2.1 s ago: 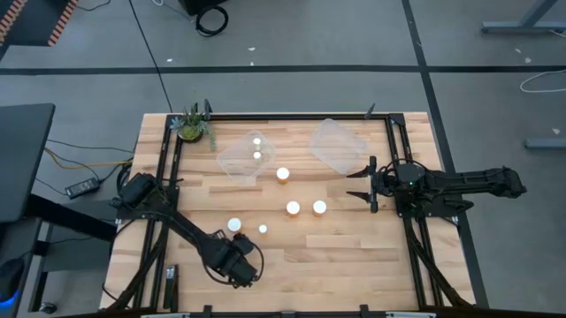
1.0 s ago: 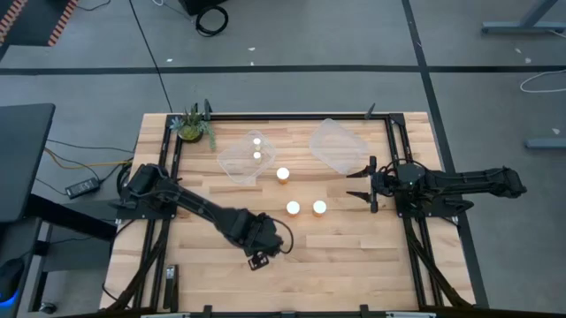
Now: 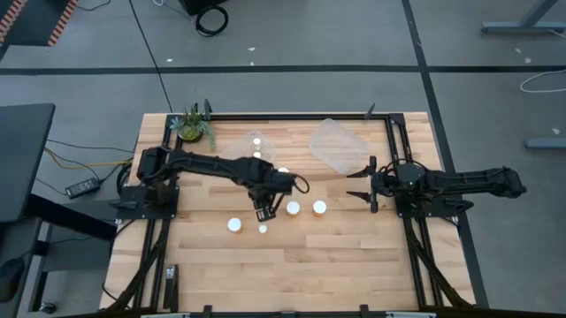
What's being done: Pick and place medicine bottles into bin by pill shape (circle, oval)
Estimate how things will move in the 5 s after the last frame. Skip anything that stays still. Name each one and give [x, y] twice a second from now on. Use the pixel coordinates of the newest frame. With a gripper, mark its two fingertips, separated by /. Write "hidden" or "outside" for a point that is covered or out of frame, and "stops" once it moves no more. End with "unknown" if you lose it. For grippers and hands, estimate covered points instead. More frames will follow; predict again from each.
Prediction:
robot's left gripper: [262, 196]/[264, 202] [253, 175]/[255, 181] [241, 164]/[244, 169] [243, 163]/[246, 168] [237, 169]/[239, 174] [236, 169]/[240, 175] [237, 167]/[242, 175] [243, 161]/[248, 170] [259, 168]/[263, 177] [266, 196]/[268, 207] [272, 215]/[274, 229]

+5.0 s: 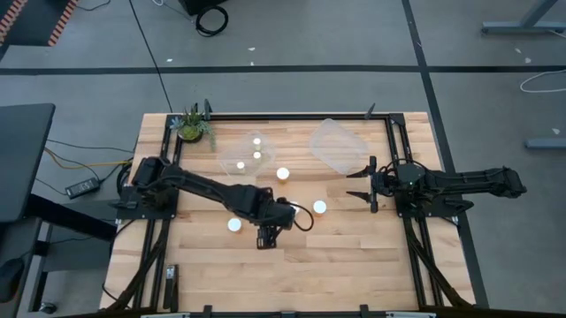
robot's left gripper: [272, 215]/[274, 229] [268, 221]/[270, 234] [267, 221]/[269, 234] [265, 222]/[266, 234] [265, 223]/[266, 233] [265, 224]/[266, 231] [263, 222]/[264, 230] [263, 203]/[264, 211] [262, 178]/[263, 186] [257, 165]/[259, 172] [253, 156]/[255, 162]

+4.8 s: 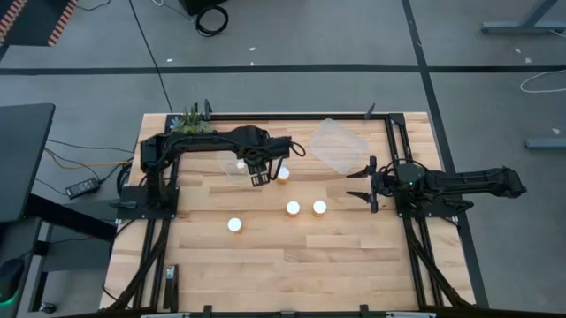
robot's left gripper: [255, 158]/[257, 165] [253, 155]/[256, 162] [253, 161]/[256, 167] [252, 161]/[256, 169] [248, 162]/[253, 171] [256, 159]/[260, 169] [261, 204]/[263, 214] [242, 220]/[245, 230] [229, 221]/[232, 231] [215, 226]/[221, 234] [224, 225]/[234, 238]

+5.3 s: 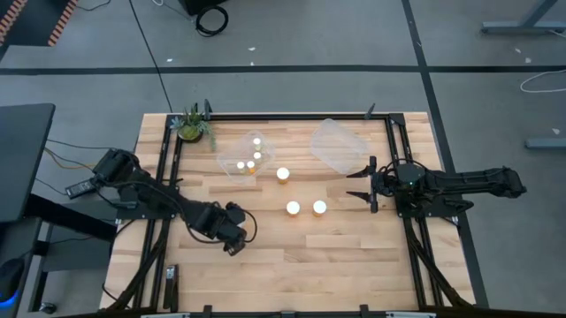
robot's left gripper: [230, 224]/[238, 237] [236, 222]/[243, 233] [238, 219]/[245, 231] [243, 217]/[249, 229] [257, 206]/[262, 217] [277, 186]/[281, 198] [293, 177]/[296, 189] [308, 174]/[310, 186] [309, 175]/[311, 187] [311, 169]/[311, 184] [300, 164]/[299, 177]

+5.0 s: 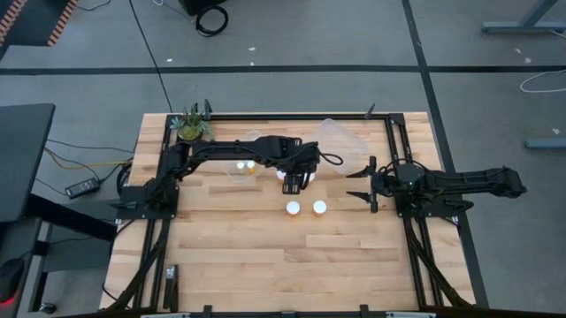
robot's left gripper: [300, 164]/[299, 177] [292, 173]/[290, 185] [274, 171]/[274, 184] [253, 176]/[253, 189] [243, 181]/[243, 194] [234, 183]/[234, 195] [227, 182]/[227, 195] [225, 188]/[225, 201] stops
robot's right gripper: [346, 192]/[346, 177] [346, 192]/[346, 177] [346, 192]/[346, 177] [346, 192]/[346, 177] [346, 189]/[346, 176] [345, 183]/[347, 171] [345, 182]/[346, 172] [335, 180]/[338, 169] [312, 173]/[317, 162] [302, 171]/[308, 158] [299, 179]/[305, 165]

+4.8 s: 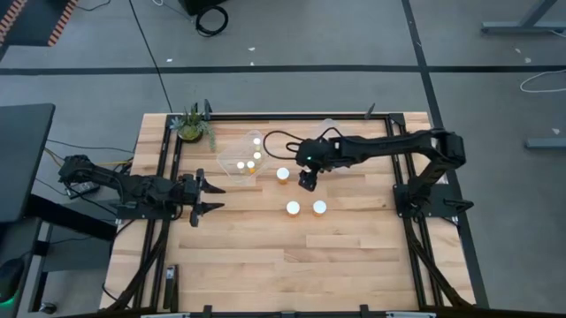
robot's right gripper: [300, 175]/[306, 161] [302, 181]/[308, 167] [303, 182]/[309, 168] [305, 183]/[312, 169] [305, 183]/[313, 170] [305, 184]/[312, 171] [305, 183]/[311, 172] [309, 174]/[315, 162] [316, 156]/[323, 144] [322, 143]/[330, 133] [322, 143]/[331, 135]

